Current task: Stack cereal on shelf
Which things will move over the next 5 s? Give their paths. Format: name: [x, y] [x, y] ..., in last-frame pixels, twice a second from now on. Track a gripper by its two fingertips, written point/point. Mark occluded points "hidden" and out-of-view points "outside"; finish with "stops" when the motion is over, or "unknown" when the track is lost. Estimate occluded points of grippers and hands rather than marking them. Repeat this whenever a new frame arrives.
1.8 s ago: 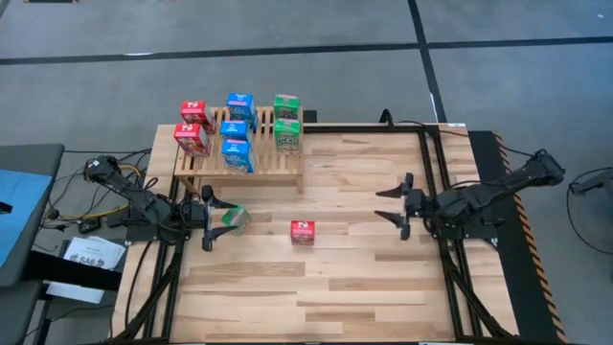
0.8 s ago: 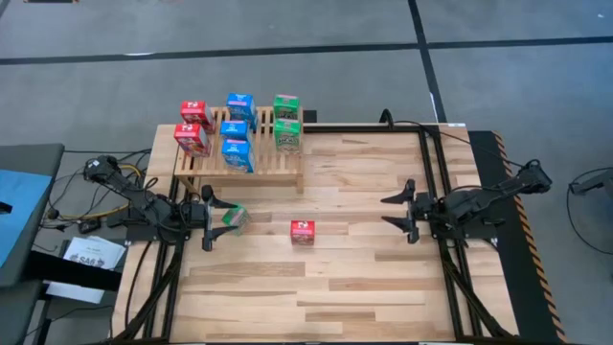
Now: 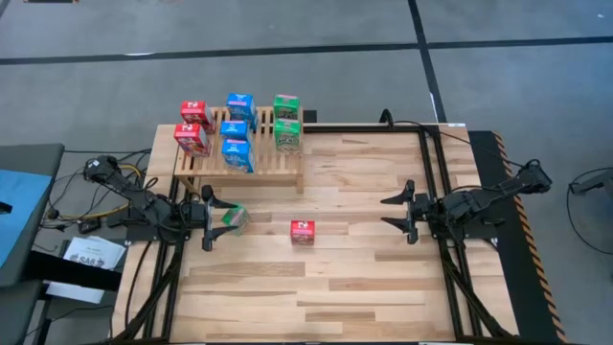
robot's left gripper: [238, 207]/[238, 226] [238, 207]/[238, 226] [235, 204]/[234, 224] [232, 194]/[233, 214] [245, 201]/[248, 222] [258, 207]/[260, 228] [271, 207]/[275, 227] [280, 212]/[284, 232] [291, 213]/[292, 234] [297, 213]/[299, 238] [302, 212]/[302, 236]

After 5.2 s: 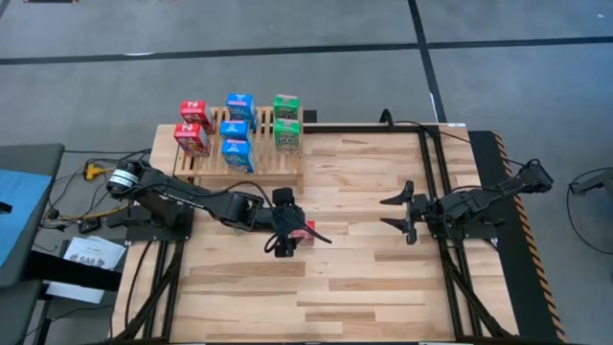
red cereal box: [303, 233] [303, 233] [303, 233] [303, 233] [302, 233] [290, 236] [257, 230] [225, 218] [203, 192] [191, 165] [189, 158]
robot's left gripper: [303, 211]/[303, 235] [302, 212]/[303, 236] [305, 214]/[306, 237] [305, 220]/[305, 236] [305, 225]/[305, 236] [295, 228]/[294, 240] [264, 225]/[263, 238] [227, 205]/[226, 218] [202, 180]/[203, 193] [186, 156]/[188, 169] [185, 150]/[187, 163]

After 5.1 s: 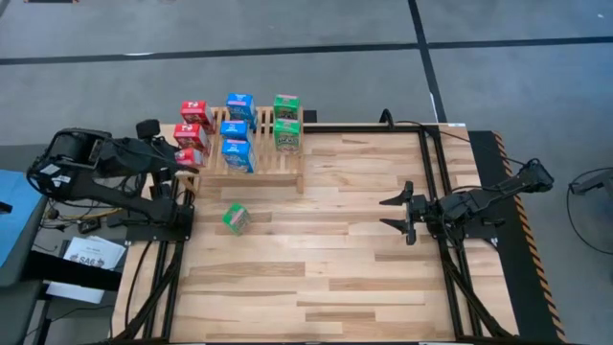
robot's left gripper: [185, 151]/[187, 164] [191, 152]/[193, 165] [190, 151]/[193, 163] [194, 149]/[198, 160] [192, 141]/[198, 156] [192, 140]/[199, 155] [197, 135]/[205, 149] [209, 135]/[215, 150] [210, 141]/[216, 156] [213, 139]/[218, 154] [196, 141]/[203, 156]

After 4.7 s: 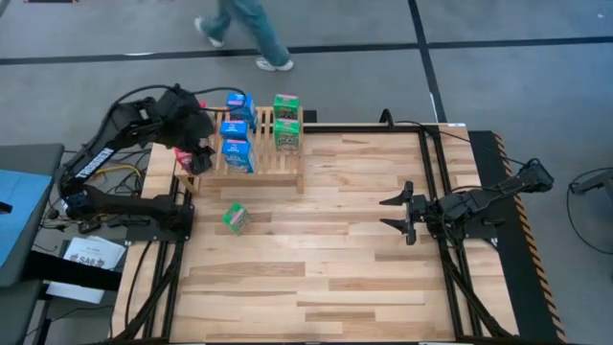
robot's left gripper: [208, 137]/[215, 152] [190, 152]/[196, 167] [191, 171]/[196, 184] [190, 173]/[196, 187] [187, 165]/[194, 179] [187, 165]/[194, 179] [187, 175]/[193, 188] [198, 175]/[202, 188] [219, 186]/[217, 199] [228, 197]/[225, 210] [234, 212]/[229, 227]

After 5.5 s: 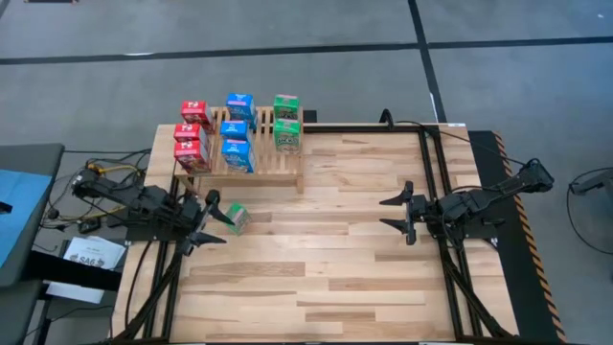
robot's left gripper: [235, 225]/[227, 241] [233, 228]/[225, 244] [232, 233]/[223, 249] [225, 246]/[212, 260] [216, 257]/[200, 269] [225, 245]/[213, 257] [232, 229]/[222, 240] [225, 221]/[213, 233] [231, 210]/[224, 222] [236, 213]/[237, 222] [231, 217]/[238, 224]
robot's right gripper: [379, 220]/[379, 203] [379, 220]/[379, 203] [379, 220]/[379, 203] [379, 220]/[379, 203] [379, 220]/[379, 203] [383, 213]/[380, 199] [393, 202]/[388, 189] [390, 204]/[386, 190] [385, 210]/[382, 195] stops

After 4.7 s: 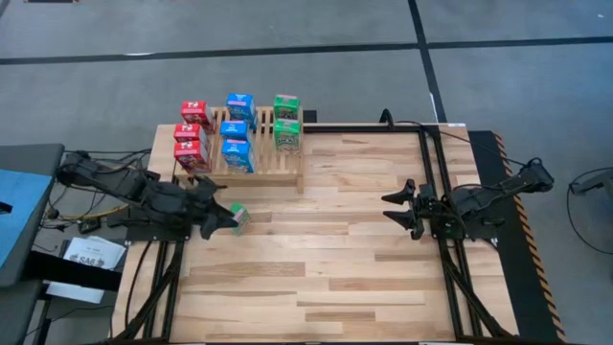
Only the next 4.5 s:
robot's left gripper: [235, 215]/[239, 223] [228, 217]/[237, 223] [227, 213]/[237, 218] [226, 210]/[237, 216] [225, 208]/[242, 218] [224, 209]/[243, 219] [227, 211]/[243, 220] [232, 214]/[243, 221] [236, 217]/[244, 224] [249, 221]/[254, 229]

